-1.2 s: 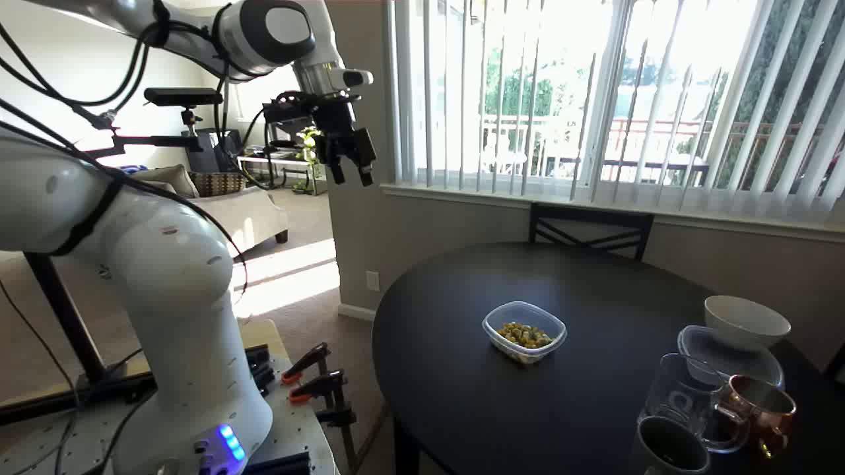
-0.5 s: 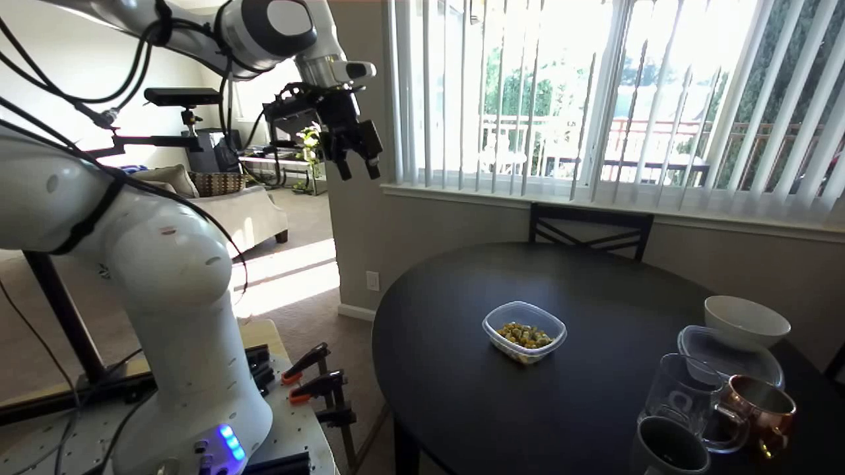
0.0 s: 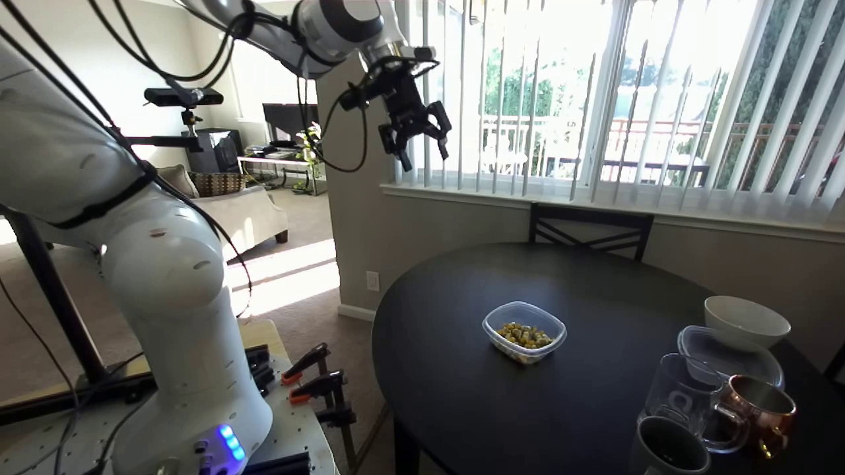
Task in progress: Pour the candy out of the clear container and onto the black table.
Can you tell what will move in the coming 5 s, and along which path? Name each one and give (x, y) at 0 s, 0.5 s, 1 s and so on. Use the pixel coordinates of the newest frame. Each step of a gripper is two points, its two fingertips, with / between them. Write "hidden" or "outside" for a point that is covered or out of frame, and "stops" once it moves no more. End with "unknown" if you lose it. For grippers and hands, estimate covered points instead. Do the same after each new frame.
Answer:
clear plastic container: (524, 331) (524, 331) (524, 331) (524, 331) (524, 331) (524, 331) (524, 325) (522, 316) (517, 300) (523, 288) (508, 273)
gold-wrapped candy: (526, 338) (526, 338) (526, 338) (526, 338) (526, 338) (525, 337) (524, 332) (523, 323) (518, 307) (523, 295) (508, 282)
gripper: (446, 160)/(412, 171) (476, 219)/(440, 222) (488, 245)/(452, 243) (485, 245)/(452, 241) (496, 276)/(471, 264) (516, 308)/(498, 293) (517, 306)/(508, 297) (513, 300)/(511, 298) (507, 279)/(505, 276) (512, 263)/(510, 259) (503, 246)/(500, 242)

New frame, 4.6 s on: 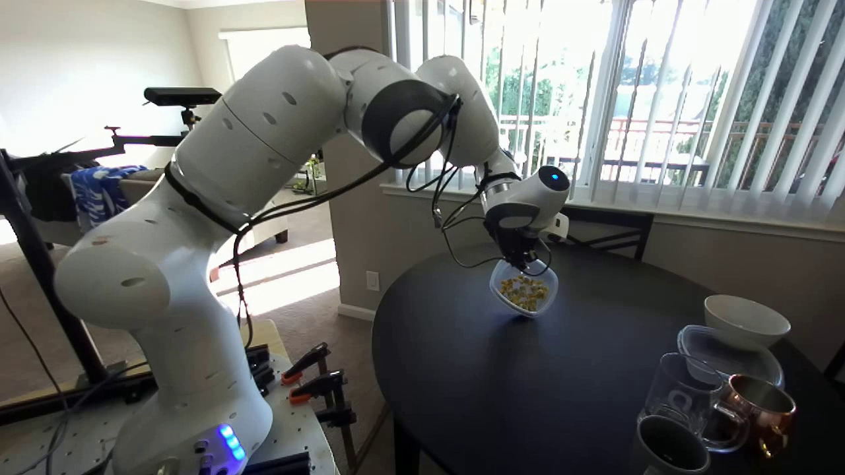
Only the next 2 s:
clear plastic container: (524, 285) (504, 270) (485, 259) (467, 250) (465, 240)
gold-wrapped candy: (524, 293) (504, 280) (486, 270) (483, 296) (483, 307)
gripper: (512, 260)/(510, 256) (499, 244)/(496, 240) (481, 236)/(479, 233) (470, 229)/(469, 226) (473, 220)/(472, 217)

